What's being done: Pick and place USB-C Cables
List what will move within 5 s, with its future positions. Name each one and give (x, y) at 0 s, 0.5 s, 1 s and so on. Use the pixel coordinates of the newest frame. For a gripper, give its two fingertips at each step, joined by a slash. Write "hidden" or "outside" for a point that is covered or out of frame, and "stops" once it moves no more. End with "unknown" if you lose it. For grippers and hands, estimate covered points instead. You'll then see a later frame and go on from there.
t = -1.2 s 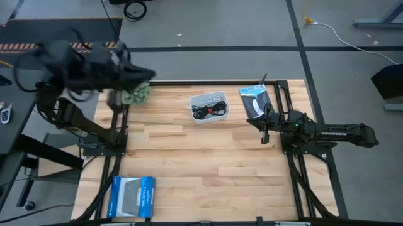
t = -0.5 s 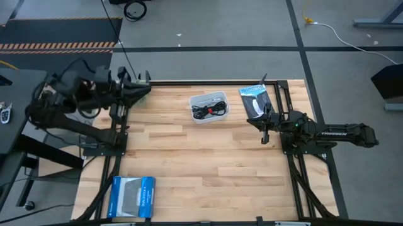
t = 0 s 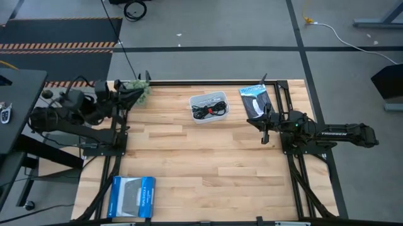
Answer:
robot's left gripper: (144, 89)/(144, 90) (143, 97)/(143, 98) (136, 102)/(135, 102) (139, 104)/(139, 104) (153, 112)/(153, 113) (157, 123)/(157, 123) stops

